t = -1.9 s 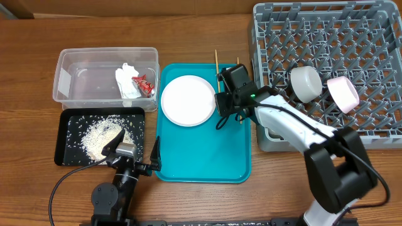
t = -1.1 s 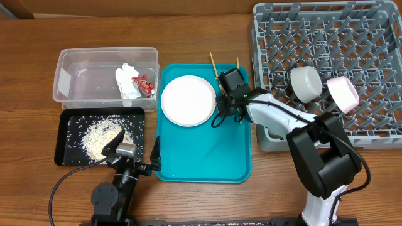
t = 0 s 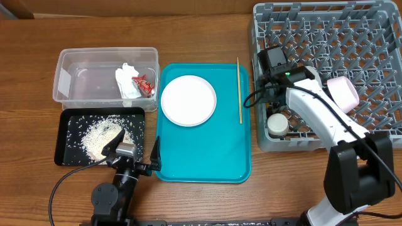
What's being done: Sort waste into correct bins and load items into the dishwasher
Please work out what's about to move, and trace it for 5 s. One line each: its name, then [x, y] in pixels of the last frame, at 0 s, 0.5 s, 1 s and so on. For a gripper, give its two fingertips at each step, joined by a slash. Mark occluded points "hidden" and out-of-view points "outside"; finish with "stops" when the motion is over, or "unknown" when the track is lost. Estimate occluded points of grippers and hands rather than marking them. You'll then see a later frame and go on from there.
wooden chopstick: [239, 90] [239, 90] [239, 90] [234, 97] [265, 52] [271, 75] [271, 83] [271, 83] hidden [271, 83] [271, 83]
pale pink round plate: [188, 100] [188, 100] [188, 100] [188, 100] [188, 100] [188, 100] [188, 100] [191, 103] [213, 77] [291, 14] [295, 19]
robot's right gripper: [267, 92]/[278, 91] [233, 94]/[244, 91] [232, 100]/[242, 97] [237, 108]/[238, 108] [263, 70]/[263, 70] [264, 85]/[277, 84] [218, 91]/[231, 91] [215, 109]/[223, 111] [231, 103]/[231, 103] [322, 41]/[322, 41] [329, 31]/[329, 31]

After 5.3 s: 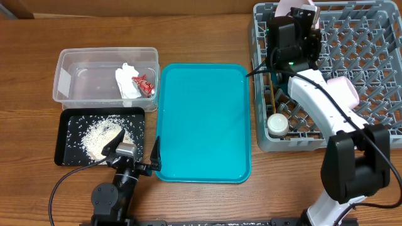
pale pink round plate: [296, 21] [299, 23] [299, 24] [293, 30] stops
robot's right gripper: [318, 34]/[318, 34] [326, 30]/[326, 30] [318, 39]/[318, 39] [287, 44]/[305, 43] [229, 76]/[269, 62] [235, 139]/[268, 113] [264, 138]/[303, 112] [294, 128]/[336, 116] [276, 136]/[309, 124] [281, 132]/[314, 124] [281, 131]/[314, 124]

